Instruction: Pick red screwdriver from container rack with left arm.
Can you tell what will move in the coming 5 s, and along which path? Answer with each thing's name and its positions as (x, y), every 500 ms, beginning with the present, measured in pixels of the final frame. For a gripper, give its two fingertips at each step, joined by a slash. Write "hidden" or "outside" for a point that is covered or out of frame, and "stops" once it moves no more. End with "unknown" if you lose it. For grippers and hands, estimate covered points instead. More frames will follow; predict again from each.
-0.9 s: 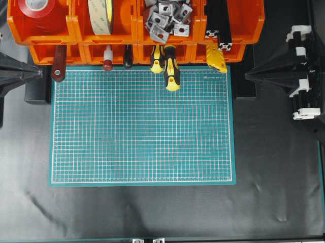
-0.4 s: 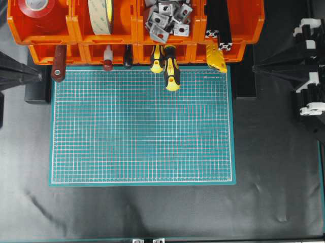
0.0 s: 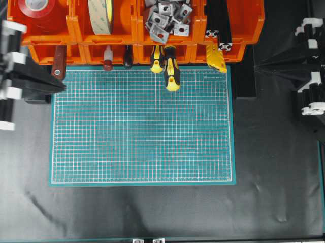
red screwdriver: (108, 45) (108, 45) (108, 45) (108, 45) (108, 45) (108, 45) (108, 45) (108, 45) (108, 45) (109, 44) (113, 50)
robot's left gripper: (65, 84)/(64, 88) (90, 92)/(91, 96) (109, 87)/(110, 90) (105, 85)/(105, 88) (115, 78)/(115, 84) (117, 59)/(118, 91) (113, 50)/(114, 84) (110, 46)/(111, 79) (109, 45)/(110, 77) (111, 54)/(111, 69) (116, 57)/(117, 72)
robot's right gripper: (259, 70)/(259, 64) (265, 69)/(265, 63) (266, 74)/(266, 69) (264, 77)/(264, 71) (264, 78)/(264, 72) (265, 79)/(265, 74) (268, 85)/(268, 79) stops

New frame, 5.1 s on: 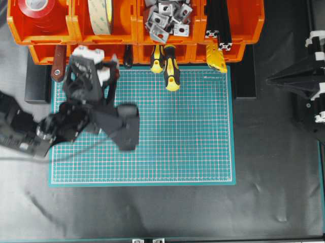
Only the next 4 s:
red screwdriver: (114, 53) (106, 104) (121, 135) (138, 137) (154, 119) (159, 118) (159, 123) (157, 129) (155, 134)
robot's left gripper: (116, 65)/(117, 79) (103, 114)/(103, 125) (107, 169)/(102, 175) (133, 151)/(127, 155) (154, 127)/(147, 133) (158, 129)/(151, 135) (155, 126)/(142, 143) (147, 120)/(134, 149) (105, 101)/(101, 146)
robot's right gripper: (272, 84)/(271, 79) (277, 82)/(276, 77) (291, 75)/(290, 70) (287, 72)/(286, 68) (286, 72)/(285, 68) (285, 73)/(284, 69) stops

